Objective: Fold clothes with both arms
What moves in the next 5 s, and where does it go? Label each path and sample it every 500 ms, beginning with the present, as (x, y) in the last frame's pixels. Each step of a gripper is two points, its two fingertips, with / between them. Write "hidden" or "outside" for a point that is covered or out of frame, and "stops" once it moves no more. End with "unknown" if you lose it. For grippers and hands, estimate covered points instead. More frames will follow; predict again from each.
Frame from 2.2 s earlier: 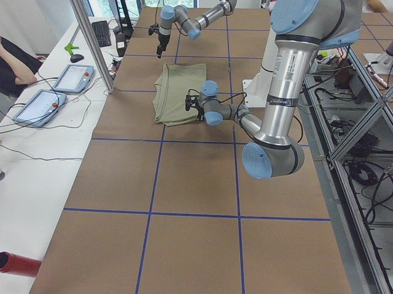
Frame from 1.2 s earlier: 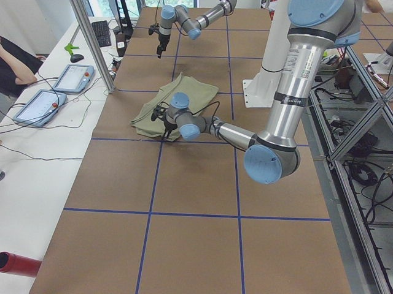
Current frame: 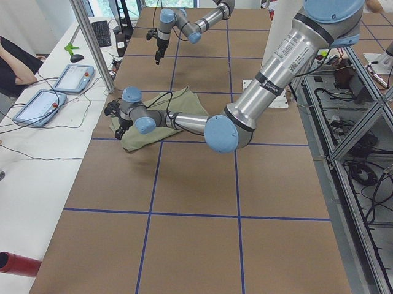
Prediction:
olive green shirt: (161, 118) (161, 118) (161, 118) (161, 118) (161, 118) (161, 118) (161, 118) (161, 118) (161, 117) (170, 105) (176, 97)
robot's right gripper: (158, 65)/(162, 58) (156, 81)/(161, 75) (158, 90)/(162, 84) (159, 95)/(162, 89) (160, 97)/(163, 91) (160, 97)/(162, 92) (161, 97)/(163, 93) (162, 96)/(162, 95) (161, 92)/(161, 92) (173, 81)/(173, 80) (192, 74)/(192, 74)

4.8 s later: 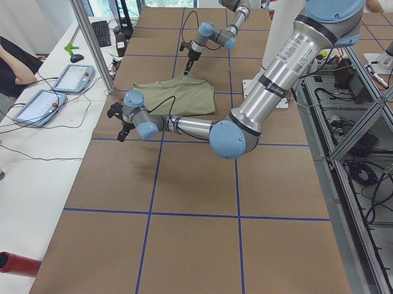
robot's right gripper: (184, 76)/(184, 75) (195, 75)/(195, 75) (190, 72)/(190, 69) (183, 77)/(185, 68) (187, 86)/(188, 76) (193, 87)/(193, 76) (194, 85)/(193, 73) (197, 74)/(195, 63) (194, 71)/(191, 60) (178, 80)/(177, 70) (172, 83)/(172, 72)

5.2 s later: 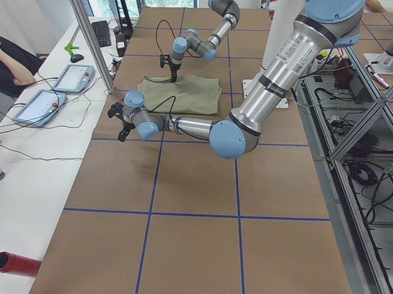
robot's left gripper: (123, 141)/(132, 129) (123, 140)/(132, 128) (128, 134)/(137, 122) (158, 121)/(163, 107) (195, 110)/(196, 95) (210, 110)/(207, 97) (211, 115)/(208, 103) (214, 115)/(210, 103) (215, 112)/(212, 101) (215, 110)/(213, 105) (214, 107)/(214, 107)
robot's right gripper: (172, 82)/(172, 72) (169, 71)/(167, 60) (166, 67)/(165, 57) (177, 67)/(179, 60) (198, 66)/(202, 62) (208, 70)/(212, 69) (209, 71)/(213, 70) stops

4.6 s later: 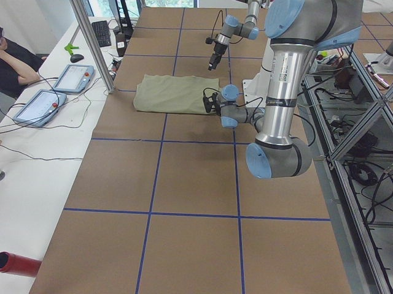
olive green shirt: (178, 94) (178, 94) (178, 94) (177, 94) (177, 94) (177, 94) (178, 94) (180, 93) (182, 93) (194, 91) (196, 91)
robot's left gripper: (215, 110)/(213, 105) (214, 106)/(214, 106) (214, 105)/(214, 105) (214, 105)/(214, 104) (215, 105)/(214, 104) (215, 105)/(214, 105) (215, 105)/(214, 104) (215, 104)/(215, 104) (221, 92)/(221, 92) (233, 74)/(233, 74) (209, 82)/(209, 81)
robot's right gripper: (209, 71)/(213, 70) (208, 74)/(215, 73) (209, 79)/(217, 77) (209, 82)/(217, 80) (208, 85)/(216, 82) (208, 86)/(216, 83) (210, 87)/(214, 85) (211, 86)/(213, 86) (215, 75)/(216, 75) (226, 59)/(227, 58) (212, 63)/(213, 63)

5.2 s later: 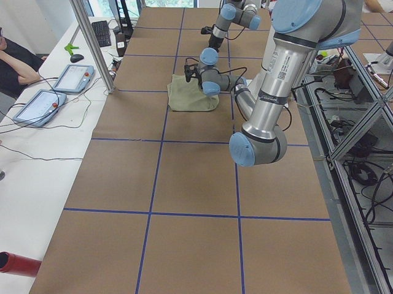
olive green shirt: (195, 91) (192, 92) (189, 92) stops
robot's left gripper: (199, 85)/(199, 85) (180, 94)/(180, 94) (173, 102)/(173, 101) (172, 103)/(172, 100) (165, 108)/(168, 95) (163, 110)/(166, 97) (163, 111)/(166, 97) (163, 110)/(166, 97) (170, 110)/(173, 97) (178, 111)/(180, 100) (173, 113)/(175, 102)
robot's right gripper: (205, 65)/(205, 65) (188, 75)/(188, 74) (179, 79)/(180, 79) (173, 80)/(178, 78) (173, 79)/(181, 75) (189, 90)/(193, 83) (178, 87)/(182, 79) (158, 72)/(163, 63) (153, 63)/(157, 54) stops

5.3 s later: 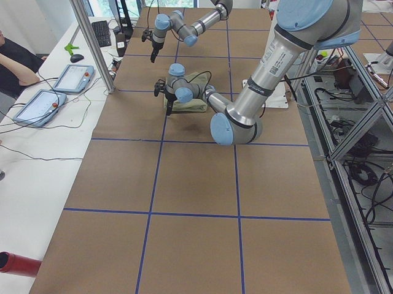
robot's left gripper: (167, 115)/(169, 105) (151, 118)/(153, 108) (136, 119)/(142, 107) (116, 138)/(129, 127) (118, 180)/(134, 163) (136, 206)/(149, 186) (153, 217)/(162, 195) (157, 215)/(165, 192) (157, 209)/(166, 187) stops
robot's right gripper: (153, 63)/(157, 54) (155, 63)/(158, 55) (157, 47)/(159, 40) (167, 19)/(166, 12) (188, 6)/(186, 1) (198, 7)/(197, 2) stops

